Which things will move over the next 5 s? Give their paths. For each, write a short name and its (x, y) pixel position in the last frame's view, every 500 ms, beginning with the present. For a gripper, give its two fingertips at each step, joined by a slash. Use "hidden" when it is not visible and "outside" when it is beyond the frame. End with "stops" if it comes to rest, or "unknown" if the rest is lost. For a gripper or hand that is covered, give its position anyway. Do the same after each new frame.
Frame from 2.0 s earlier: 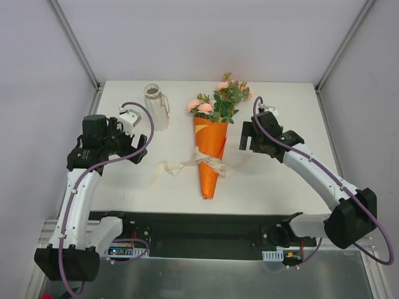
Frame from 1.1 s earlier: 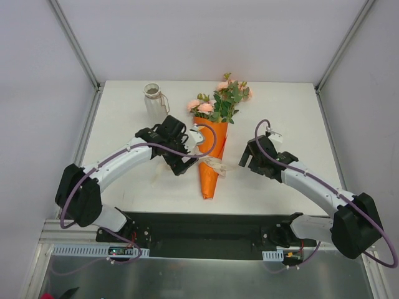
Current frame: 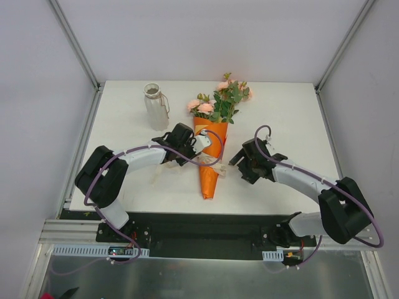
orange wrapping paper: (211, 153) (211, 153) (211, 153) (212, 153) (213, 154) (213, 154) (213, 154) (212, 153) (210, 150) (217, 151) (222, 155)
cream ribbon: (198, 164) (198, 164) (199, 163) (202, 157) (198, 157) (203, 158) stops
robot's left gripper: (186, 155)/(188, 160) (186, 155)/(188, 159) (186, 155)/(187, 157) (157, 139)/(157, 140) (109, 131)/(131, 141) (121, 137)/(142, 146) (126, 145)/(146, 153) stops
robot's right gripper: (230, 164)/(242, 176) (226, 160)/(234, 170) (227, 167)/(227, 167) (259, 142)/(259, 142) (281, 141)/(297, 153) (214, 175)/(233, 160) (204, 196)/(214, 176) (204, 192)/(214, 173) (201, 181)/(214, 164) (221, 171)/(242, 161) (225, 160)/(250, 156)

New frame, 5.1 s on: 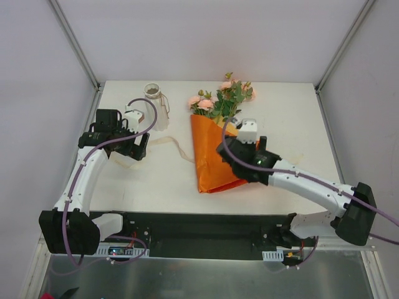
orange wrapping paper: (223, 156) (228, 159) (227, 156) (225, 153) (224, 153) (224, 153) (223, 154) (211, 157) (206, 159) stops
robot's left gripper: (125, 145)/(145, 154) (124, 144)/(144, 154) (125, 146)/(145, 156) (124, 140)/(144, 150) (122, 134)/(143, 143) (121, 136)/(143, 145) (117, 133)/(139, 144) (98, 127)/(125, 135) (120, 124)/(143, 137) (170, 147)/(182, 158) (182, 144)/(193, 152)
robot's right gripper: (231, 150)/(255, 151) (237, 171)/(256, 177) (241, 164)/(251, 169) (235, 151)/(235, 151) (184, 163)/(194, 156) (202, 158)/(219, 149) (185, 160)/(199, 151) (143, 170)/(156, 157) (192, 122)/(209, 117) (243, 127)/(257, 129) (248, 125)/(262, 127)

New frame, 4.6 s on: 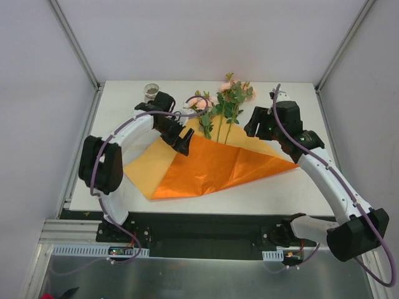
orange wrapping paper: (206, 159) (206, 159) (206, 159) (206, 159) (209, 166) (212, 172) (212, 177) (211, 183) stops
peach rose stem with two large blooms: (204, 130) (204, 130) (204, 130) (204, 130) (204, 130) (204, 130) (204, 130) (204, 130) (204, 130) (204, 127) (201, 107)
robot's left gripper: (177, 144)/(188, 154) (182, 142)/(192, 151) (187, 144)/(188, 146) (190, 140)/(191, 141) (191, 191)/(190, 192) (194, 188)/(183, 210) (136, 133)/(151, 143) (111, 143)/(131, 143) (110, 143)/(130, 143) stops
robot's right gripper: (245, 128)/(260, 130) (248, 125)/(262, 127) (247, 124)/(259, 126) (245, 114)/(257, 116) (240, 114)/(252, 115) (232, 138)/(244, 137) (219, 128)/(231, 126) (210, 134)/(217, 131) (209, 142)/(215, 140) (210, 141)/(211, 141) (211, 123)/(211, 123)

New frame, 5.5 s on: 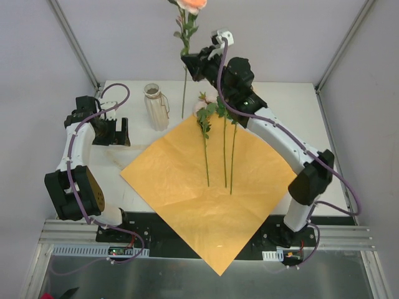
peach rose stem with two large blooms: (187, 42) (169, 43) (152, 44) (137, 52) (134, 82) stops
pale pink rose stem: (205, 131) (205, 131) (205, 131) (205, 131) (205, 131) (205, 131) (205, 131) (205, 131) (204, 131) (195, 90) (164, 48)
robot's left gripper: (109, 143)/(129, 144) (110, 142)/(130, 141) (110, 141)/(129, 141) (111, 142)/(130, 142) (112, 145)/(131, 145) (112, 149)/(132, 149) (111, 153)/(131, 153) (111, 153)/(130, 154) (109, 153)/(128, 155) (104, 144)/(124, 145) (105, 151)/(124, 150)
robot's right gripper: (183, 57)/(183, 57) (152, 36)/(152, 36) (150, 45)/(150, 45) (144, 69)/(144, 69) (159, 91)/(171, 84) (186, 110)/(204, 103) (195, 131)/(211, 124) (199, 138)/(211, 134) (203, 134)/(205, 134) (199, 111)/(199, 111) (156, 43)/(157, 42)

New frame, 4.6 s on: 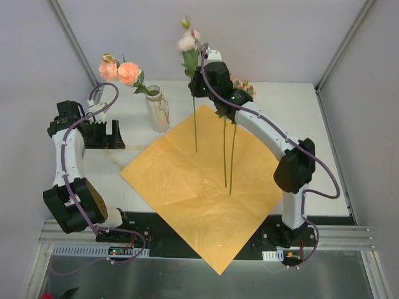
peach rose stem with two large blooms: (135, 84) (135, 84) (135, 84) (135, 83) (138, 79) stops
pale pink rose stem: (191, 73) (154, 39) (155, 40) (155, 46) (155, 60) (155, 69) stops
long leafy peach rose stem: (226, 122) (226, 122) (226, 122) (226, 122) (226, 122) (226, 122) (226, 122) (226, 122) (226, 123) (216, 106) (190, 58)
robot's left gripper: (104, 146)/(124, 146) (105, 154)/(124, 153) (104, 157)/(122, 156) stops
robot's right gripper: (190, 85)/(191, 85) (149, 41)/(149, 41) (151, 37)/(151, 36) (147, 57)/(147, 57) (150, 88)/(167, 79) (193, 94)/(213, 90) (218, 129)/(232, 127) (218, 127)/(229, 126) (224, 126)/(225, 126) (223, 118)/(223, 118) (189, 58)/(190, 58)

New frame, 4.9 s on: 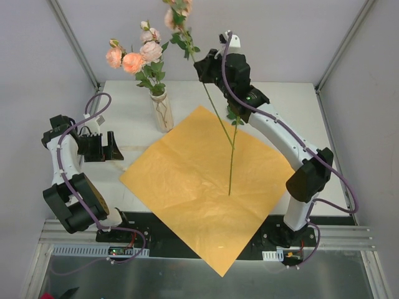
long leafy peach rose stem: (195, 62) (170, 40) (173, 11) (185, 47) (214, 94) (225, 118) (227, 135) (228, 152) (219, 132) (204, 96) (188, 45)
robot's left gripper: (105, 159)/(123, 157) (104, 160)/(121, 157) (97, 159)/(115, 156) (95, 152)/(112, 150) (97, 154)/(114, 154) stops
robot's right gripper: (197, 64)/(197, 64) (170, 40)/(171, 40) (166, 5)/(166, 5) (179, 45)/(179, 45) (215, 101)/(215, 101) (234, 142)/(234, 142) (225, 149)/(239, 147) (220, 141)/(230, 139) (223, 144)/(228, 143) (218, 133)/(218, 133) (182, 42)/(182, 41)

